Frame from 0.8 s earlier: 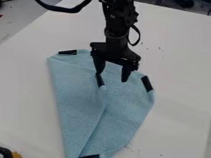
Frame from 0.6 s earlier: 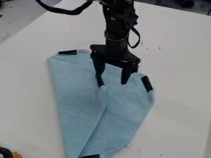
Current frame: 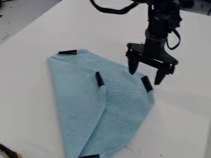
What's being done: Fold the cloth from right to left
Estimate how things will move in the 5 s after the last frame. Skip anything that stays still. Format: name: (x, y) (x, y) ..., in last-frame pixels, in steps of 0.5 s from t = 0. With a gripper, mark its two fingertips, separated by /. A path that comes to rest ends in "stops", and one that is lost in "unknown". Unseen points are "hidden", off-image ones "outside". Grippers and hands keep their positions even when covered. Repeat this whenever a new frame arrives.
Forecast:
light blue cloth: (97, 101) (97, 101) (98, 101) (98, 100) (92, 102) (89, 104) stops
black robot gripper: (132, 74)/(156, 84) (141, 86)/(164, 95) (146, 89)/(158, 93) (146, 87)/(152, 88) (120, 85)/(126, 85) (98, 95)/(104, 94) (83, 101)/(95, 101) (68, 105)/(89, 106) (62, 105)/(87, 107) (69, 101)/(94, 104) (75, 97)/(100, 102)

